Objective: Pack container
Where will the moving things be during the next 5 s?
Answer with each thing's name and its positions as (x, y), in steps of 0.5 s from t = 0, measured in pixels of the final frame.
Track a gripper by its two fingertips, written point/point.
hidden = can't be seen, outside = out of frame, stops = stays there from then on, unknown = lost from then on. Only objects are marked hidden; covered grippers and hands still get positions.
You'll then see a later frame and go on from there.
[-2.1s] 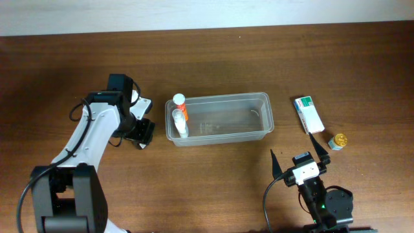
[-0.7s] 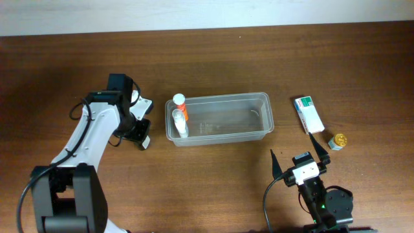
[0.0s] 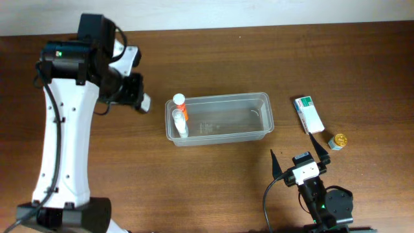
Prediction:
dark bottle with white cap: (142, 103) hidden (211, 117) (203, 114) (202, 114) (201, 118) (197, 125) stops
robot's left gripper: (134, 97)/(144, 97) (192, 95)/(202, 96) (209, 107)/(218, 108) (201, 105)/(210, 106) (200, 104)/(209, 106) (198, 110)/(207, 112) (194, 117)/(202, 118) stops

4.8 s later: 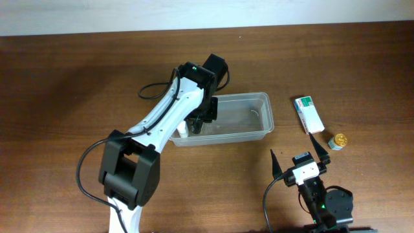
robot's left gripper: (194, 118)/(203, 119) (193, 119)/(204, 120) (196, 109)/(207, 110) (156, 75)/(182, 72) (73, 88)/(105, 73) (62, 91)/(94, 75) stops
robot's right gripper: (273, 150)/(305, 136) (273, 150)/(305, 136) (273, 150)/(305, 136) (273, 150)/(305, 136) (273, 150)/(305, 136) (273, 150)/(305, 136) (283, 142)/(320, 131) (305, 104)/(345, 91) (341, 90)/(380, 90) (322, 99)/(350, 100) (303, 109)/(328, 104)

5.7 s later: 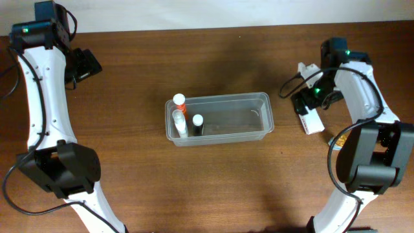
white and green box: (309, 115) (309, 115) (309, 115) (309, 115) (310, 115) (311, 88) (275, 83) (245, 102) (240, 114) (241, 115) (245, 117)
robot's right gripper: (297, 113)/(321, 102) (299, 125)/(325, 120) (297, 123)/(321, 117) (296, 119)/(316, 114) (300, 118)/(312, 115) (305, 96)/(314, 94) (265, 80)/(272, 73) (239, 118)/(241, 109) (239, 121)/(239, 112) (238, 123)/(237, 114) (244, 122)/(244, 110)

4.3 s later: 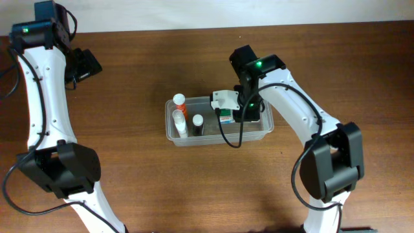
white and green box: (239, 115) (245, 115) (243, 123) (242, 126) (242, 126) (242, 129) (241, 132) stops
robot's right gripper: (237, 121)/(237, 113) (244, 121)/(244, 112) (244, 127)/(244, 107) (241, 112)/(241, 112) (236, 108)/(236, 108) (239, 119)/(239, 119) (242, 125)/(242, 125) (253, 113)/(253, 113) (318, 88)/(347, 97) (342, 120)/(369, 139) (327, 124)/(353, 141)

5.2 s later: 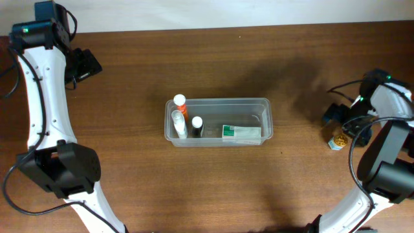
small jar with gold lid: (338, 142) (338, 142) (338, 142) (338, 142) (338, 142) (338, 142) (338, 142) (337, 142) (332, 137) (314, 116) hidden
robot's right gripper: (322, 127)/(347, 145) (322, 133)/(343, 147) (324, 134)/(342, 146) (326, 135)/(342, 145) (324, 139)/(340, 149) (325, 141)/(338, 149) (326, 142)/(337, 149) (326, 143)/(336, 149) (324, 145)/(333, 151) (297, 109)/(307, 112) (248, 108)/(259, 108)

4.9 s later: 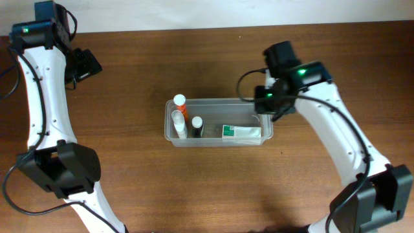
robot's right gripper: (258, 108)/(268, 108) (230, 116)/(240, 115) (221, 116)/(231, 115) (219, 117)/(229, 117) (217, 114)/(227, 114) (217, 117)/(227, 117) (214, 118)/(231, 118) (212, 118)/(233, 118) (217, 118)/(229, 118) (221, 116)/(227, 116) (221, 116)/(233, 115)

